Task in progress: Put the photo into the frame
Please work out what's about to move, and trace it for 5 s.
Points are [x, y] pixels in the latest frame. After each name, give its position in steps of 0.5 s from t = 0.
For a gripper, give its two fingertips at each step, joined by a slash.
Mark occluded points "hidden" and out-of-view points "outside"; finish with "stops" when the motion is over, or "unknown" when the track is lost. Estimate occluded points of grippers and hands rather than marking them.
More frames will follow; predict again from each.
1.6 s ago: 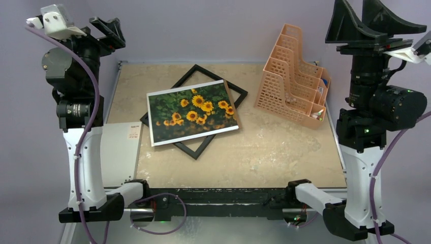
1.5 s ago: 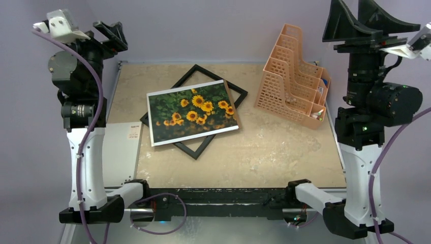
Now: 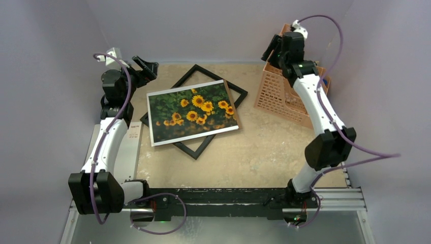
robot's left gripper: [141, 70]/[157, 63] [142, 71]/[157, 64] [143, 72]/[158, 65] [145, 72]/[159, 65] [146, 73]/[160, 66] [145, 77]/[160, 70] [153, 82]/[167, 76] [177, 75]/[189, 72] [182, 84]/[194, 82] [186, 85]/[197, 83] [187, 85]/[197, 84]
robot's right gripper: [265, 54]/[277, 60] [265, 63]/[266, 64] [266, 67]/[266, 67] [272, 71]/[272, 71] [280, 69]/[281, 69] [274, 57]/[290, 59] [232, 97]/[242, 100] [231, 121]/[238, 130] [229, 124]/[234, 134] [226, 123]/[229, 132] [225, 120]/[226, 126]

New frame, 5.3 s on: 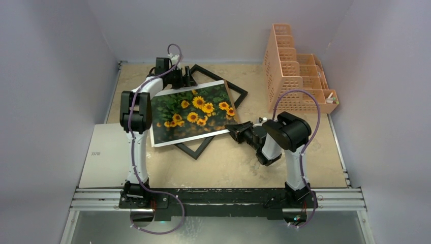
sunflower photo: [191, 113] [195, 117] [203, 125] [203, 114] [199, 103] [188, 95] [179, 91] [174, 93] [173, 94] [172, 93] [169, 89]
brown backing board: [193, 113] [197, 116] [205, 125] [205, 113] [200, 102] [190, 95] [181, 91] [178, 94] stops
black picture frame: [195, 111] [195, 111] [203, 114] stops
robot's left gripper: [187, 86]/[197, 85] [184, 88]/[195, 86] [181, 83]/[193, 81] [175, 87]/[189, 85] [162, 87]/[176, 83] [145, 82]/[160, 76] [148, 93]/[163, 86] [150, 101]/[164, 94] [156, 105]/[171, 99] [177, 118]/[190, 114] [186, 119]/[200, 116]
robot's right gripper: [225, 125]/[225, 126] [230, 130]/[230, 130] [241, 139]/[241, 139] [240, 116]/[240, 116] [235, 99]/[235, 99] [222, 82]/[222, 82] [209, 78]/[211, 80] [205, 80]/[213, 89] [210, 93]/[220, 99] [205, 119]/[212, 120] [207, 126]/[215, 126]

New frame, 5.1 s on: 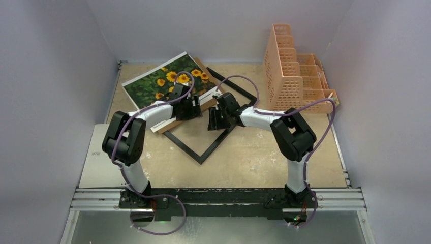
sunflower photo: [168, 88] [175, 95] [178, 100] [178, 100] [178, 99] [173, 95] [167, 93] [164, 94] stops
white mat board: [173, 94] [177, 97] [180, 102] [181, 102] [180, 101] [176, 97] [170, 95] [168, 96] stops
brown backing board: [179, 96] [186, 100] [189, 104] [189, 104] [187, 103] [182, 99] [177, 96] [174, 97] stops
black picture frame: [203, 114] [209, 117] [217, 120] stops
robot's left gripper: [187, 117]/[200, 115] [183, 112]/[197, 109] [188, 114]/[201, 112] [181, 113]/[196, 111] [165, 110]/[181, 106] [150, 93]/[163, 86] [142, 92]/[155, 85] [143, 93]/[156, 86] [148, 93]/[161, 86] stops
robot's right gripper: [209, 129]/[216, 128] [218, 136]/[225, 134] [228, 133]/[237, 132] [210, 116]/[221, 120] [201, 113]/[209, 118] [200, 111]/[201, 112] [194, 104]/[194, 104] [190, 105]/[190, 106] [194, 100]/[204, 103] [177, 145]/[187, 137] [183, 148]/[186, 145]

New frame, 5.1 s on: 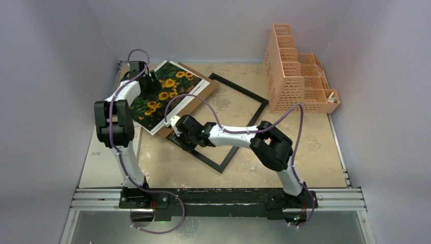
black picture frame: [217, 121] [221, 127] [223, 129] [223, 129] [225, 130] [230, 130] stops
robot's left gripper: [149, 96]/[161, 90] [151, 97]/[163, 91] [151, 99]/[163, 93] [181, 114]/[194, 110] [189, 125]/[197, 123] [195, 135]/[203, 133] [165, 119]/[182, 114] [137, 140]/[145, 130] [142, 137]/[145, 131] [139, 136]/[144, 125] [132, 136]/[138, 126]
robot's right gripper: [184, 148]/[186, 146] [201, 160]/[202, 158] [203, 169]/[208, 157] [214, 114]/[226, 113] [224, 110]/[235, 112] [221, 111]/[232, 112] [212, 108]/[221, 110] [211, 111]/[220, 113] [210, 107]/[218, 109] stops

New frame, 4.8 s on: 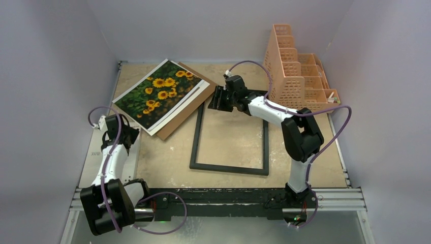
sunflower photo: [158, 94] [158, 94] [158, 94] [158, 94] [158, 94] [157, 94] [156, 94] [156, 91] [157, 91] [161, 90] [166, 87]
robot's left gripper: [135, 134]/[136, 132] [139, 136]/[144, 128] [141, 134]/[144, 127] [141, 131]/[143, 126] [140, 129]/[141, 128] [137, 126]/[138, 123] [135, 126]/[136, 125] [127, 115]/[128, 114] [126, 110]/[126, 109] [138, 106]/[139, 105] [141, 95]/[141, 94]
robot's right gripper: [209, 107]/[217, 108] [210, 108]/[217, 109] [210, 108]/[217, 109] [210, 108]/[218, 109] [209, 105]/[217, 106] [209, 106]/[217, 107] [209, 106]/[216, 107] [209, 106]/[217, 107] [209, 106]/[217, 106] [207, 96]/[216, 98] [204, 91]/[214, 95]

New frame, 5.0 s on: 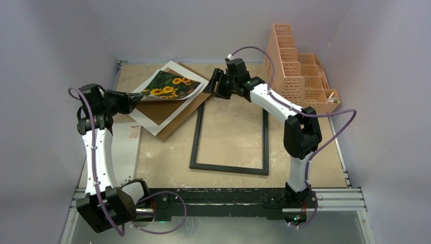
sunflower photo: [166, 87] [158, 100] [158, 99] [158, 99] [158, 99] [157, 99] [157, 99] [161, 96] [164, 94] stops
robot's left gripper: [141, 95]/[141, 93] [141, 86]/[141, 85] [140, 105]/[141, 95] [152, 154]/[158, 140] [156, 149]/[160, 137] [157, 144]/[158, 136] [157, 139]/[157, 138] [154, 122]/[154, 121] [153, 113]/[153, 112] [153, 112]/[152, 111] [152, 110]/[151, 109]
robot's right gripper: [204, 91]/[214, 95] [203, 90]/[213, 96] [202, 95]/[209, 101] [199, 109]/[207, 115] [197, 104]/[204, 109] [196, 102]/[203, 106] [197, 100]/[203, 104] [197, 99]/[204, 103] [197, 99]/[204, 105] [193, 100]/[199, 105] [192, 101]/[195, 104]

